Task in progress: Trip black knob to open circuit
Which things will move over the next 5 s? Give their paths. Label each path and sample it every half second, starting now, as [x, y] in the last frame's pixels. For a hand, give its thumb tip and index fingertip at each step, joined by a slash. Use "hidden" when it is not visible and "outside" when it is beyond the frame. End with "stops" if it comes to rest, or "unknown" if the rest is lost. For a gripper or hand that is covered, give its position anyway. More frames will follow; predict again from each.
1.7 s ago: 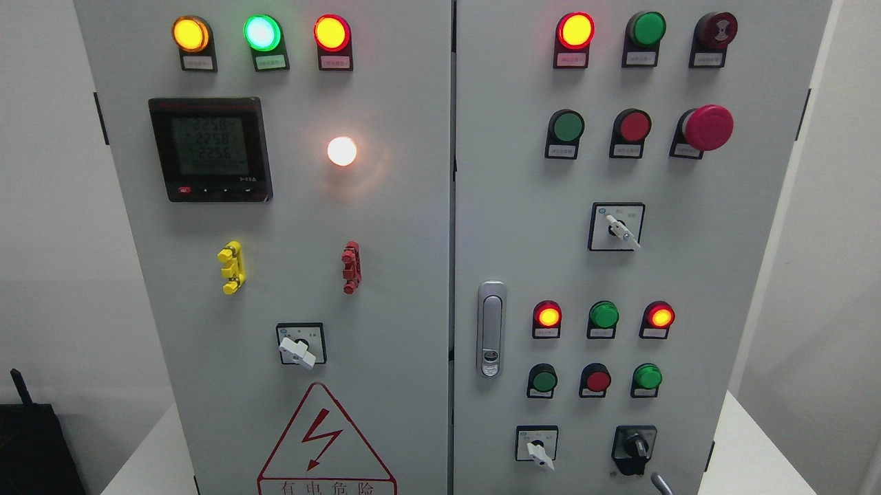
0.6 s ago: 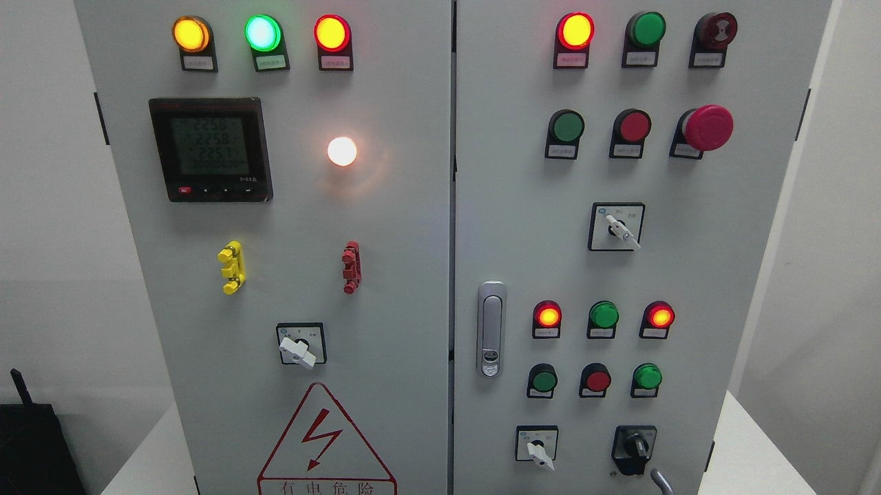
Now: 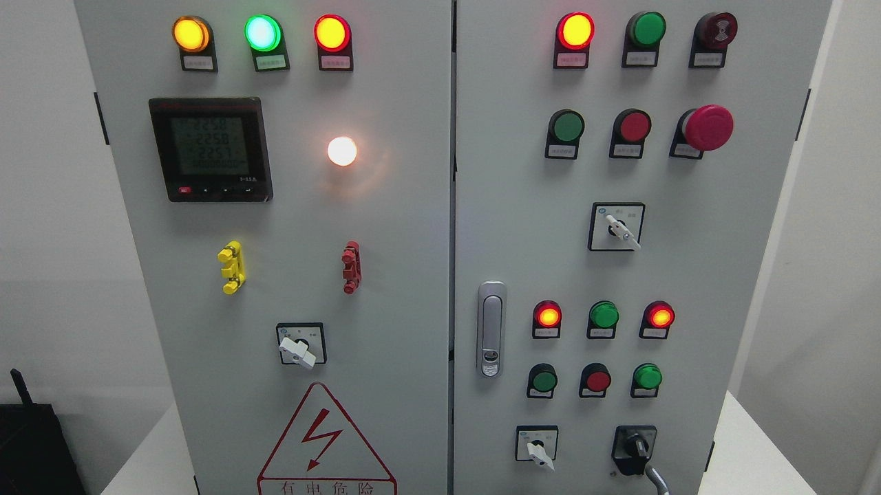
robot hand: [639, 494]/[648, 467] [636, 494]/[646, 469] [633, 494]/[643, 469] [630, 494]/[639, 469] [627, 494]/[637, 469] [624, 494]/[633, 469] stops

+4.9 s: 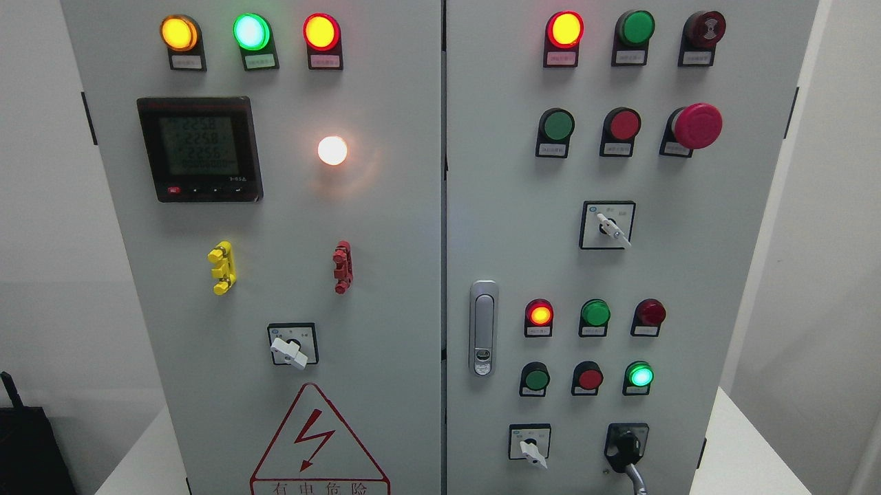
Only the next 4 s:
robot hand: [619, 494]/[629, 467] [621, 494]/[630, 467] [625, 494]/[635, 467] [631, 494]/[641, 468] [639, 494]/[649, 471] [651, 494]/[662, 483] outside outside outside

